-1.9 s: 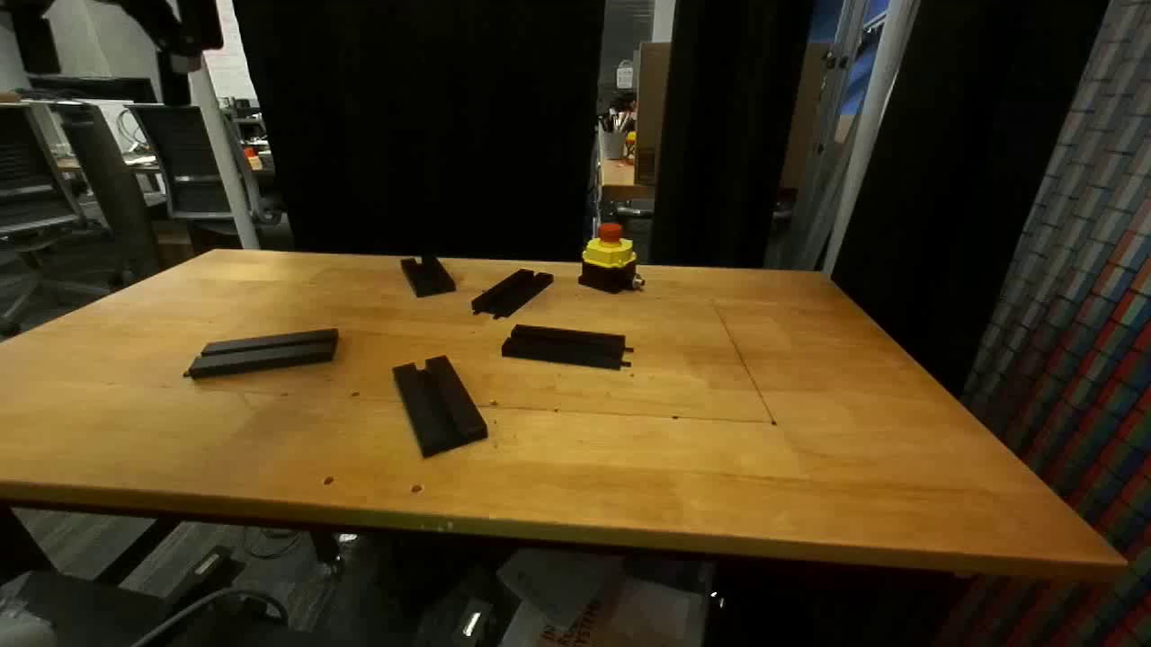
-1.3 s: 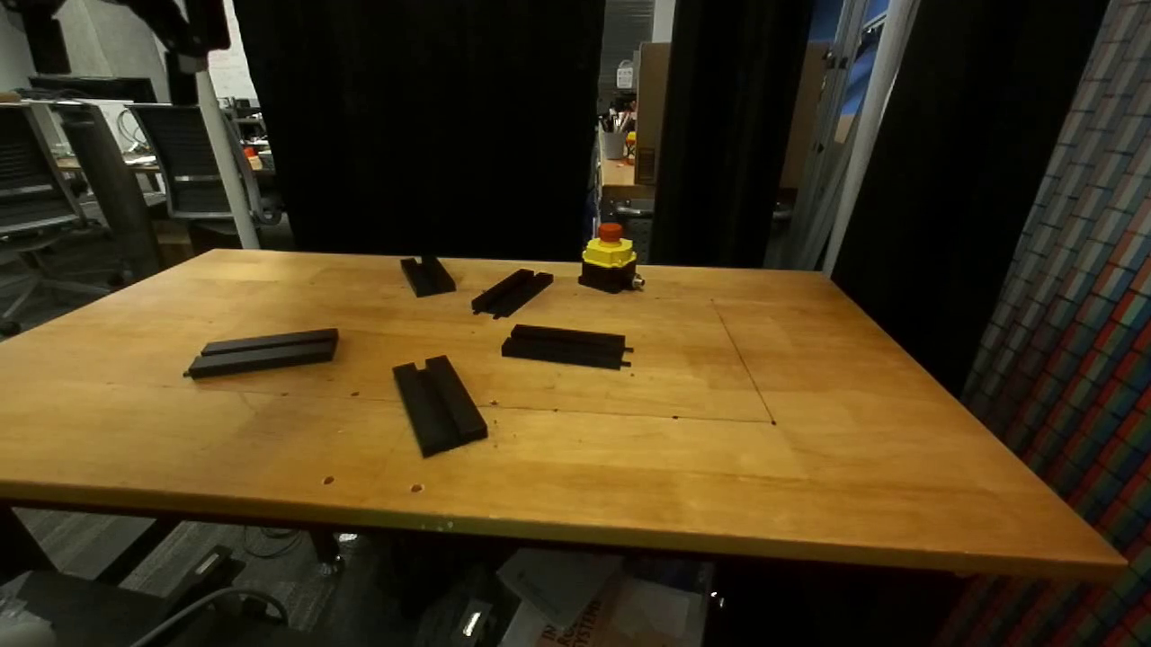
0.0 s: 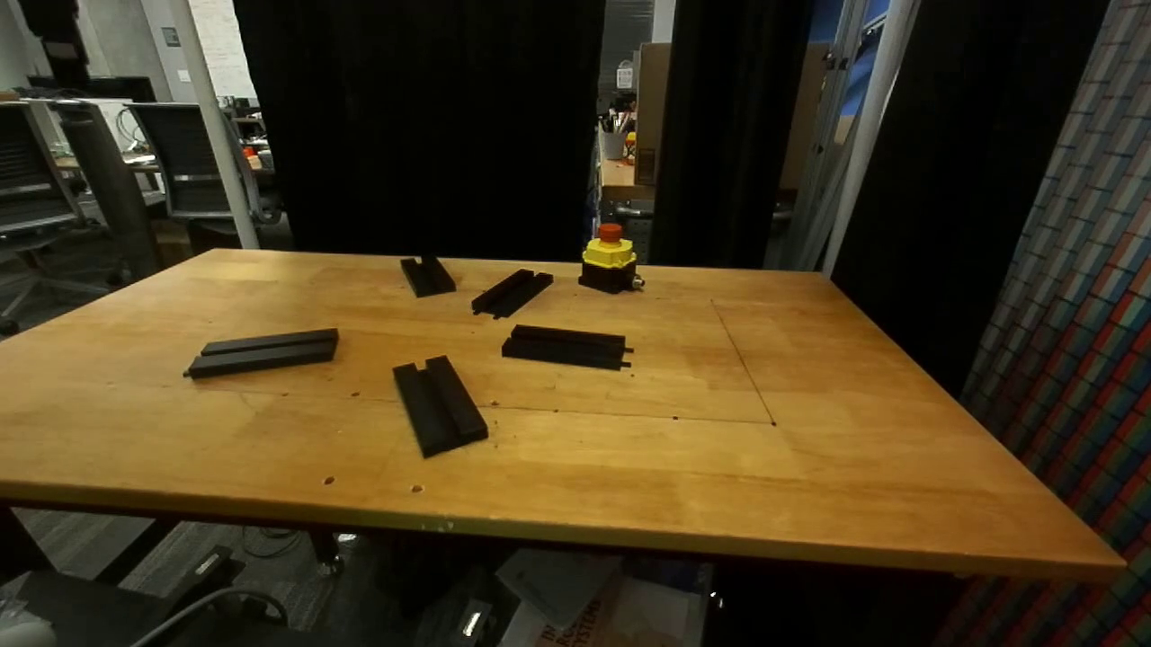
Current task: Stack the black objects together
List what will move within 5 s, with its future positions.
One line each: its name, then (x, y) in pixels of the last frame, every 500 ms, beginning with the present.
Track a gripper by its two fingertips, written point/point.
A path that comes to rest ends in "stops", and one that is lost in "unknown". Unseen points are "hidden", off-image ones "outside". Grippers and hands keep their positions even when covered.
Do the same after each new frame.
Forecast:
black track piece: (263, 352) (263, 352) (263, 352) (263, 352) (263, 352) (263, 352) (263, 352) (263, 352) (265, 344) (276, 307) (304, 223)
gripper: (84, 88)/(81, 65) (127, 164)/(147, 143) (170, 237)/(188, 209) (214, 290)/(231, 262) (245, 321)/(263, 291) (252, 345)/(270, 313) (256, 355)/(272, 321) (256, 367)/(272, 332) (259, 362)/(270, 337) (270, 326)/(281, 304) (298, 234)/(308, 217)

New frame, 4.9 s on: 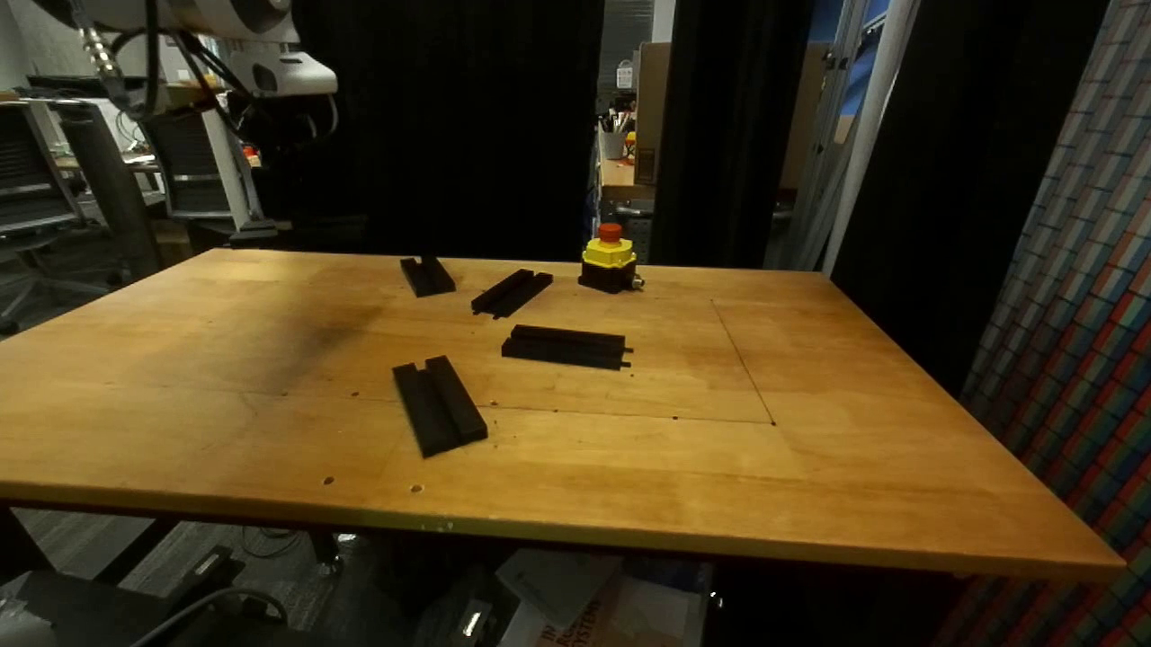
black track piece: (300, 230) (331, 179) (362, 147) (353, 157) (344, 168) (340, 181) (348, 200) (375, 222) (417, 233) (429, 230) (417, 244)
gripper: (296, 244)/(305, 227) (327, 193)/(340, 177) (355, 158)/(380, 145) (335, 169)/(370, 157) (328, 178)/(364, 168) (332, 190)/(369, 180) (338, 212)/(374, 202) (361, 232)/(395, 221) (417, 245)/(449, 232) (418, 238)/(449, 225) (397, 248)/(432, 238)

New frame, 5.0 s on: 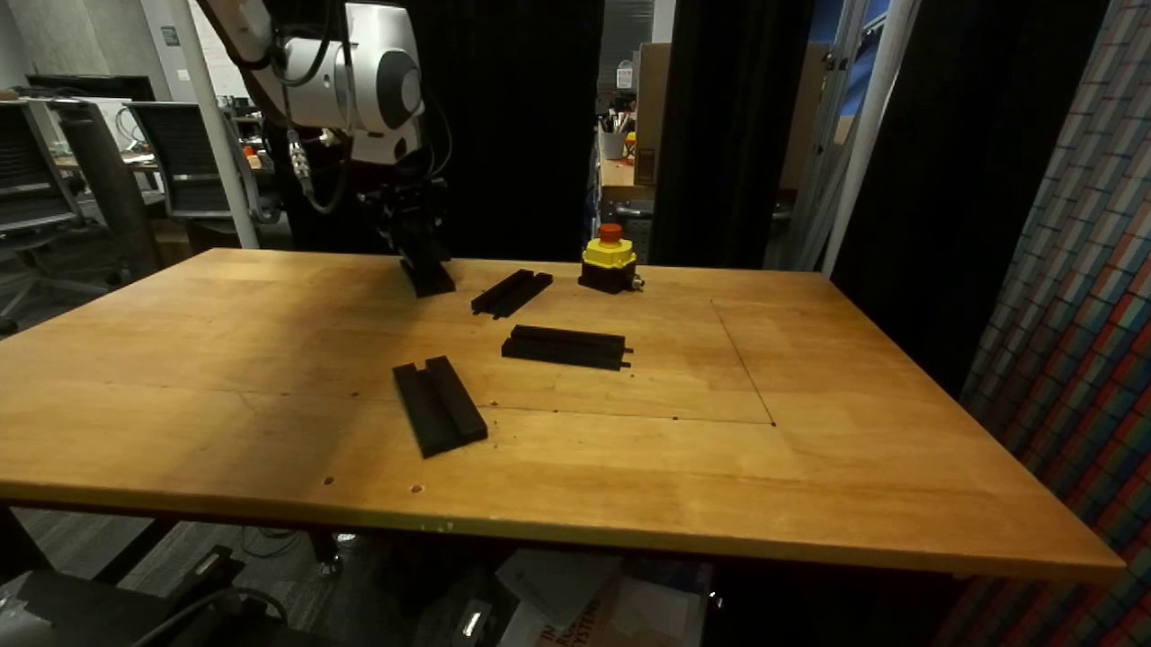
black track piece: (417, 244) (432, 253) (430, 257) (429, 262) (432, 268) (429, 268) (412, 268) (398, 268) stops
black track piece: (428, 277) (428, 277) (428, 277) (428, 277) (428, 277) (427, 277) (411, 277) (397, 277) stops
gripper: (397, 248)/(432, 238) (412, 255)/(447, 245) (406, 254)/(440, 245) (406, 262)/(440, 254) (409, 270)/(443, 262) (408, 267)/(441, 260) (392, 268)/(427, 263) (369, 268)/(407, 265) stops

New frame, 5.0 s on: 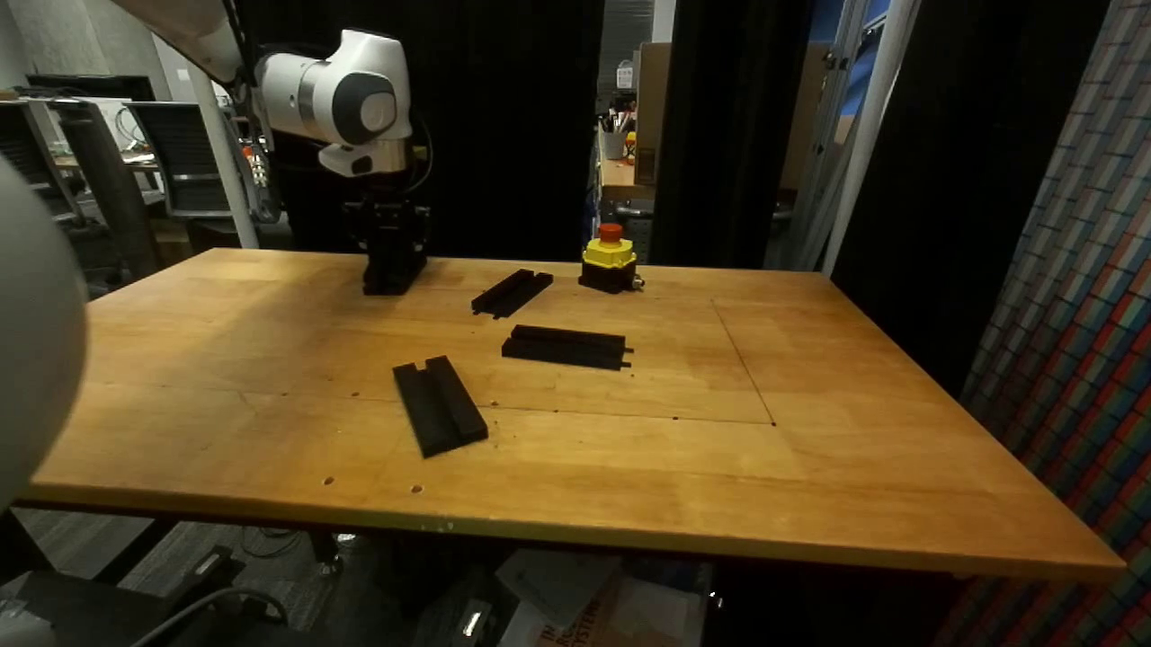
gripper: (376, 262)/(413, 262) (380, 268)/(418, 267) (375, 260)/(413, 260) (373, 260)/(411, 259) (360, 256)/(411, 254) (359, 229)/(411, 224) (399, 202)/(453, 196) (444, 227)/(500, 224) (440, 255)/(494, 257) (451, 282)/(502, 285) (466, 281)/(517, 283)

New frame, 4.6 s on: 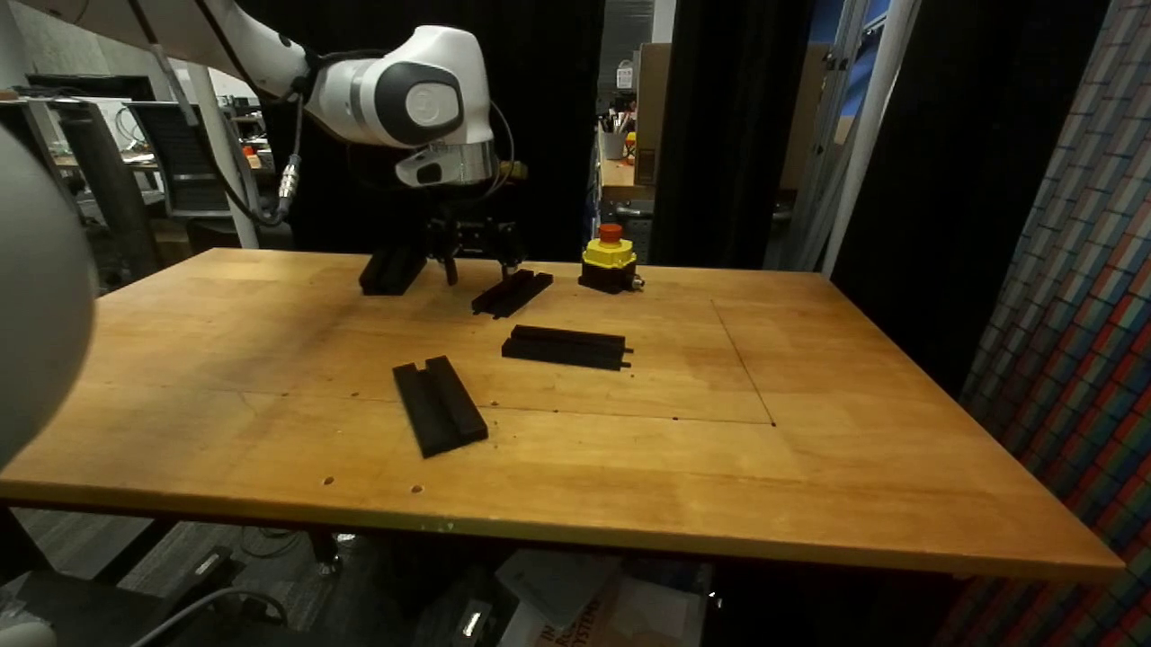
black track piece: (513, 293) (513, 293) (513, 293) (513, 293) (513, 293) (512, 293) (510, 293) (509, 293) (506, 272) (470, 216) (403, 199)
gripper: (457, 285)/(508, 287) (465, 280)/(517, 282) (462, 288)/(513, 290) (467, 295)/(518, 298) (470, 290)/(521, 292) (476, 290)/(527, 293) (483, 300)/(534, 302) (489, 300)/(527, 301) (494, 275)/(530, 269) (452, 210)/(487, 198) (381, 194)/(419, 186)

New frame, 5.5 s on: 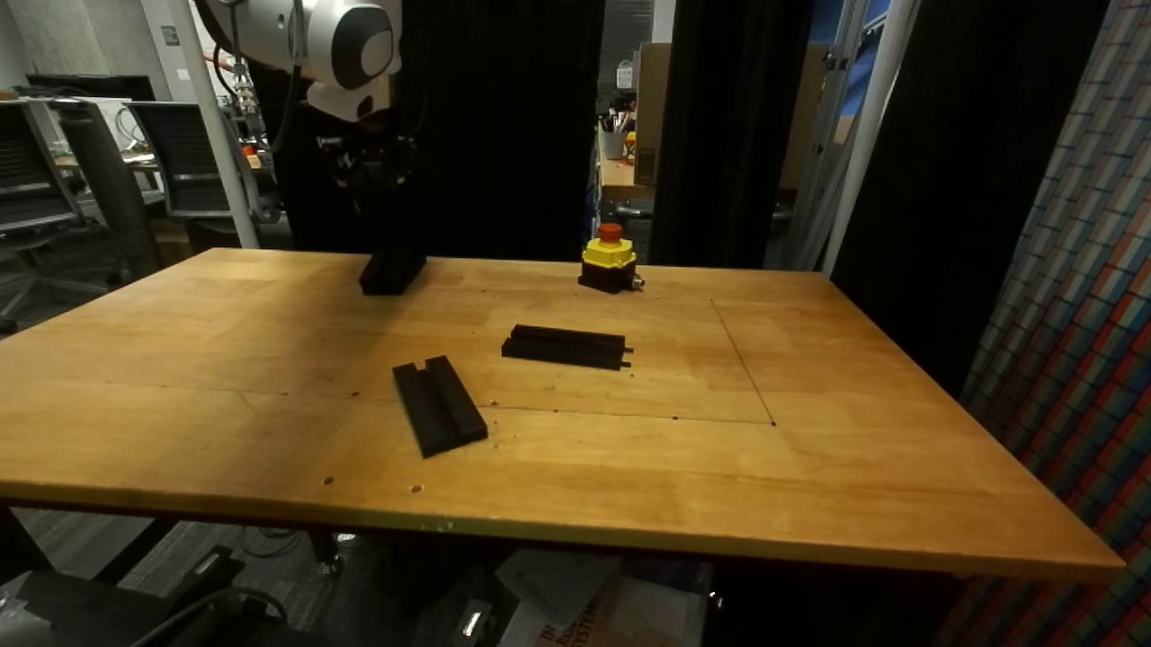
black track piece: (376, 205) (351, 218) (366, 237) (383, 255) stops
gripper: (352, 198)/(392, 195) (326, 210)/(368, 214) (341, 243)/(381, 247) (363, 259)/(402, 262) (361, 256)/(399, 258) (362, 258)/(400, 260) (375, 257)/(413, 259) (374, 255)/(412, 254) (361, 250)/(399, 250) (364, 259)/(403, 259) (365, 255)/(411, 256)

